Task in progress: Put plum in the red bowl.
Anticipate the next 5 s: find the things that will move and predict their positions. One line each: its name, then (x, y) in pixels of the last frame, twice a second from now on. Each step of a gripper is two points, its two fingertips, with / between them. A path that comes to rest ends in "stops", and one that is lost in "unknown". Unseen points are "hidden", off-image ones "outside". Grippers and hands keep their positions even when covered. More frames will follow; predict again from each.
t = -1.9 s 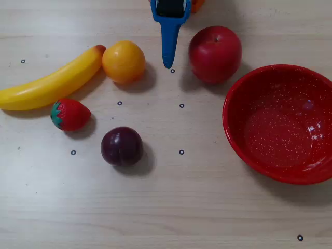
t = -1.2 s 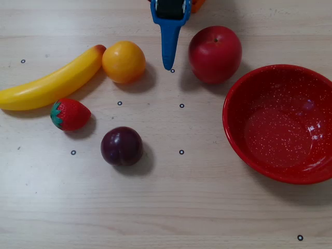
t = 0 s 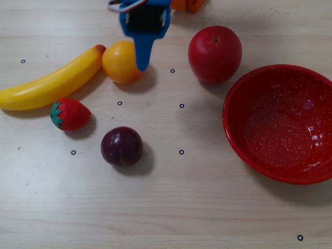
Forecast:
blue robot gripper: (142, 70)/(143, 66) (117, 119)/(122, 96) (108, 157)/(114, 113) (110, 186)/(117, 123) (118, 197)/(121, 128) (121, 200)/(124, 128) (120, 200)/(123, 128) (117, 196)/(122, 127) (118, 193)/(122, 127) (120, 187)/(122, 127) (120, 179)/(122, 126)

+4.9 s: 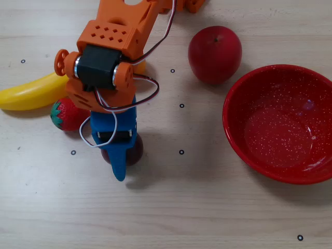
dark purple plum: (122, 146) (122, 146) (127, 118) (132, 90) (232, 58) (291, 90) (297, 121) (294, 147) (292, 152) stops
blue robot gripper: (120, 180)/(122, 127) (121, 174)/(122, 126) (125, 147)/(126, 101) (129, 120)/(131, 75) (240, 85)/(225, 46) (313, 114)/(273, 83) (315, 131)/(273, 101) (303, 140)/(265, 110) (250, 97)/(238, 84) (193, 65)/(191, 61) (173, 64)/(173, 60)

